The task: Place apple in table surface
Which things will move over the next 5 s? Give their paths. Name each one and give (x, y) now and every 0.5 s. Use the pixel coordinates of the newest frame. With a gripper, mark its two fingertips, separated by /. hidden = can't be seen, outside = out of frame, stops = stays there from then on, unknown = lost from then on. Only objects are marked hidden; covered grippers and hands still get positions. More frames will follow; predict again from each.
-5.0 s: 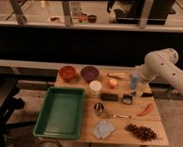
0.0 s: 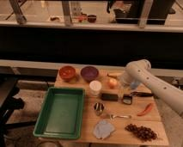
robot's right gripper: (119, 94)/(117, 77) (116, 93)/(113, 76) (116, 90)/(113, 74) (116, 90)/(112, 75) (115, 90)/(111, 75) (113, 90)/(109, 75) (114, 91)/(110, 76) (114, 90)/(110, 76) (116, 91)/(112, 77) (117, 91)/(113, 77) (118, 91)/(114, 78)

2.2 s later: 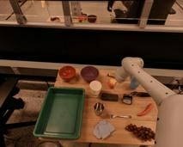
robot's right gripper: (114, 90)/(110, 75) (113, 90)/(109, 76) (114, 91)/(110, 77) (113, 90)/(109, 76) (116, 91)/(112, 76) (118, 91)/(114, 78) (118, 91)/(114, 77) (114, 90)/(110, 76) (114, 90)/(110, 76) (114, 88)/(112, 79) (113, 86)/(111, 81)

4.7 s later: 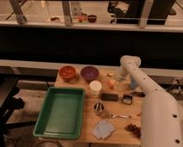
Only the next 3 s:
red-yellow apple: (112, 83) (112, 83) (112, 82) (113, 80) (112, 79) (112, 79) (118, 83)
robot's right gripper: (114, 87)/(112, 81) (113, 86)/(111, 81) (113, 84)/(112, 78) (114, 82)/(112, 76) (113, 81)/(112, 75) (115, 86)/(112, 71) (116, 86)/(112, 71)

